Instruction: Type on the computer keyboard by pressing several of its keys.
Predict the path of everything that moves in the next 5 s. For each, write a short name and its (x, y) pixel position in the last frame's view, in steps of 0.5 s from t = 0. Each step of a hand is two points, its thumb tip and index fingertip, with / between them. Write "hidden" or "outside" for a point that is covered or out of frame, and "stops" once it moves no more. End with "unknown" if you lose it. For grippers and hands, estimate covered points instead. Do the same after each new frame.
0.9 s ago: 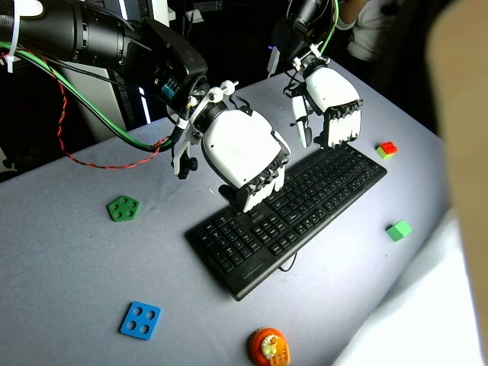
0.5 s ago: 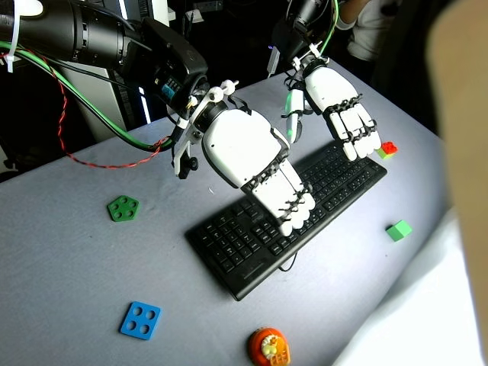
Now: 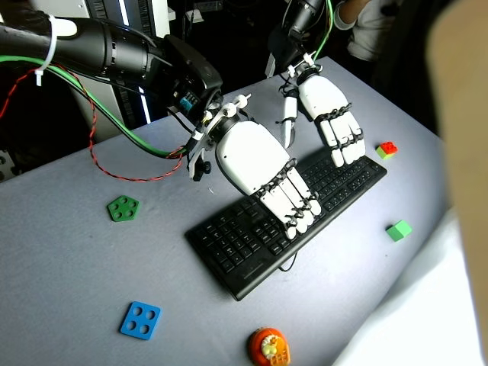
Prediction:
left white robot hand: (282, 166)/(318, 210) (285, 168)/(314, 207) (288, 170)/(311, 203) (290, 172)/(308, 200) (291, 173)/(307, 198) (291, 175)/(309, 197) (291, 174)/(308, 196) (299, 169)/(320, 203) (287, 170)/(309, 206) (288, 168)/(310, 204) (292, 170)/(315, 200)
right white robot hand: (286, 147)/(339, 165) (284, 145)/(333, 170) (283, 142)/(327, 175) (282, 140)/(323, 178) (282, 140)/(323, 178) (283, 140)/(325, 178) (283, 141)/(324, 178) (287, 143)/(329, 180) (294, 154)/(340, 174) (295, 158)/(344, 174) (310, 159)/(343, 175)

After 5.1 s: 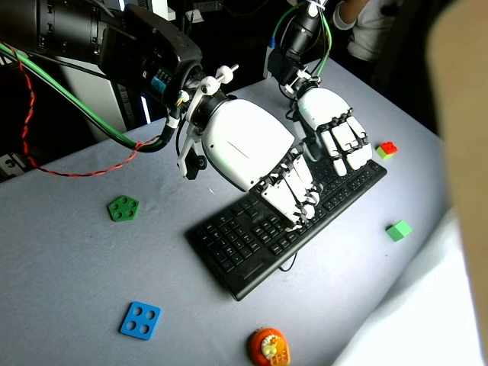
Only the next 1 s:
right white robot hand: (314, 159)/(342, 175) (296, 151)/(341, 178) (290, 146)/(341, 178)

